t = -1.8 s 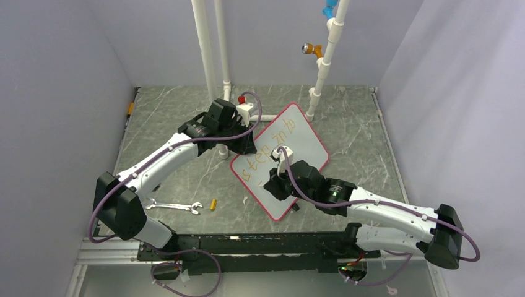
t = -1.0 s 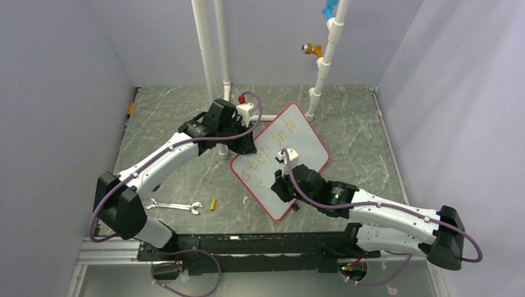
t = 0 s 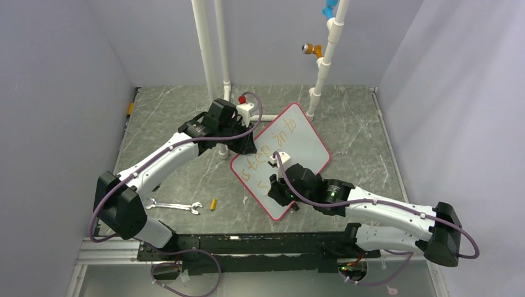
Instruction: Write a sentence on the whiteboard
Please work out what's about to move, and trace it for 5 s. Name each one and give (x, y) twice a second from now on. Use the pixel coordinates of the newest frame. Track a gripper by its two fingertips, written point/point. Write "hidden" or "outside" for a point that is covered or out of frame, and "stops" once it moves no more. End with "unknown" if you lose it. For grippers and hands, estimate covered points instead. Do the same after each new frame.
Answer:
robot's right gripper: (270, 192)/(271, 191) (268, 189)/(269, 187) (273, 179)/(275, 178) (273, 181)/(274, 180) (276, 185)/(278, 184) (278, 184)/(280, 183) (279, 182)/(281, 181) (276, 174)/(278, 173) (276, 173)/(278, 172) (279, 178)/(281, 177) (282, 181)/(284, 180)

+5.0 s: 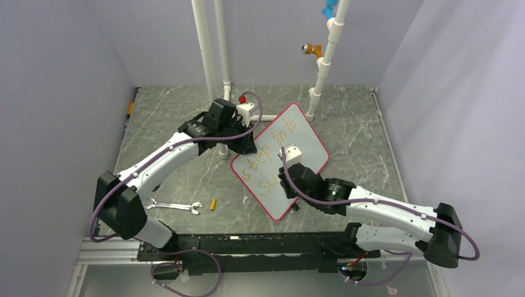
robot's right gripper: (283, 181)/(285, 180) (285, 174)/(287, 173) (290, 164)/(292, 164) (287, 163)/(289, 162) (286, 163)/(288, 163) (286, 163)/(288, 163) (286, 163)/(288, 163) (286, 164)/(288, 163) (286, 163)/(288, 163) (283, 165)/(285, 164) (283, 171)/(284, 170)

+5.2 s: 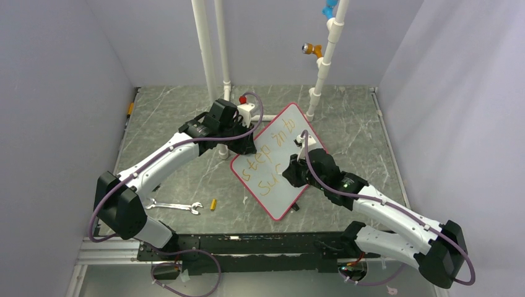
robot's right gripper: (284, 173)/(286, 172) (288, 173)/(290, 173) (293, 167)/(295, 167) (295, 161)/(297, 161) (295, 157)/(297, 156) (291, 157)/(293, 157) (289, 158)/(291, 158) (291, 163)/(293, 163) (294, 165)/(296, 165) (296, 162)/(298, 161) (302, 156)/(304, 156)

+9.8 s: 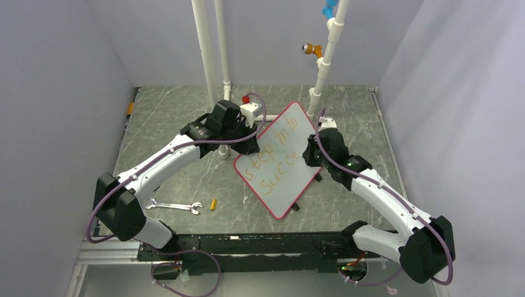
white marker pen: (305, 155) (314, 147) (311, 144) (309, 144) (308, 144) (307, 146) (307, 148) (308, 149) (309, 150) (309, 149) (312, 145)
robot's right gripper: (305, 154)/(307, 154) (313, 146)/(315, 146) (310, 143)/(312, 143) (309, 143)/(310, 144) (307, 144)/(308, 144) (305, 146)/(307, 146) (306, 149)/(307, 149) (308, 149)/(310, 149) (308, 150)/(310, 151) (307, 152)/(309, 152) (314, 142)/(316, 142)

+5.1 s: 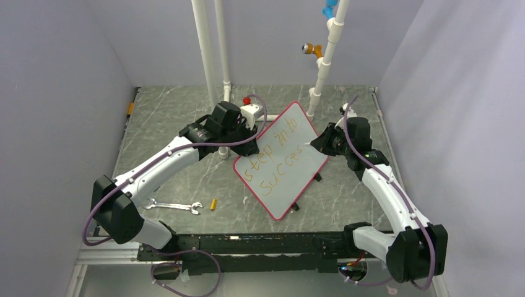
white marker pen: (313, 144) (312, 139) (311, 137) (309, 139) (309, 142) (311, 143) (315, 144) (314, 147) (313, 145) (326, 138) (329, 149)
robot's right gripper: (313, 143)/(314, 143) (311, 138)/(313, 138) (310, 137)/(312, 137) (308, 139)/(309, 139) (308, 142)/(309, 143) (310, 142)/(312, 143) (314, 143)/(315, 143) (315, 148)/(316, 148) (312, 143)/(313, 143) (326, 137)/(328, 137) (329, 149)/(331, 149)

